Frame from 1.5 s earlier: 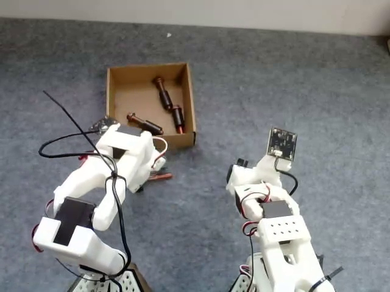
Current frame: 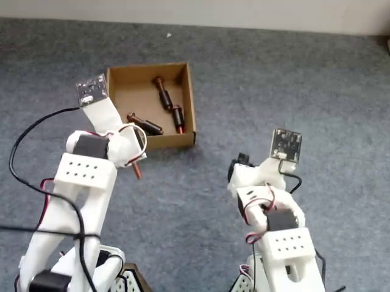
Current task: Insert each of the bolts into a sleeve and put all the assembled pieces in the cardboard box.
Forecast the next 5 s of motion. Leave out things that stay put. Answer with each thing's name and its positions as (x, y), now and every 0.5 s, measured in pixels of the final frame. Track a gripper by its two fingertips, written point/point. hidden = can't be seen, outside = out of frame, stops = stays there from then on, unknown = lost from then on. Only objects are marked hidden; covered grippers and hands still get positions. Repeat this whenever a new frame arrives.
copper bolt: (133, 159) (145, 154) (158, 148) (168, 143) (168, 142) (171, 145) (172, 150) (178, 168) (185, 165) (197, 160) (202, 159)
black sleeve: (243, 162) (221, 167) (199, 172) (182, 174) (180, 167) (179, 168) (179, 169) (178, 169) (184, 165) (197, 161) (202, 161)
left gripper: (127, 153)/(135, 150) (138, 147)/(149, 145) (149, 140)/(162, 139) (158, 135)/(172, 135) (157, 134)/(171, 133) (160, 137)/(175, 137) (161, 140)/(182, 142) (155, 148)/(187, 156) (135, 153)/(164, 158) (122, 169)/(138, 171) (115, 166)/(123, 166)
right gripper: (233, 162)/(249, 164) (212, 168)/(227, 166) (191, 174)/(205, 168) (174, 177)/(187, 167) (171, 171)/(184, 158) (171, 172)/(183, 159) (171, 174)/(183, 159) (171, 172)/(183, 157) (176, 168)/(189, 156) (188, 162)/(203, 154) (194, 161)/(209, 155)

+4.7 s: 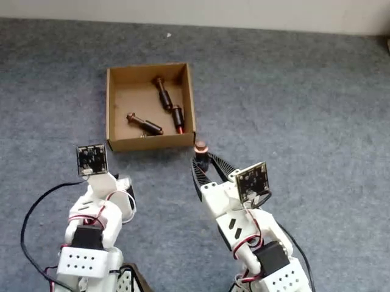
copper bolt: (202, 158) (199, 153) (184, 121) (176, 109) (165, 117) (158, 123) stops
black sleeve: (202, 160) (199, 155) (184, 123) (177, 111) (168, 120) (163, 125) stops
left gripper: (117, 176)/(128, 177) (114, 163)/(122, 162) stops
right gripper: (193, 159)/(208, 153) (191, 155)/(206, 149) (176, 125)/(191, 120) (167, 110)/(184, 106) (170, 108)/(186, 107) (187, 122)/(199, 123) (209, 145)/(220, 145) (232, 168)/(240, 167) (238, 181)/(246, 180) (240, 192)/(247, 191) (242, 203)/(249, 203)

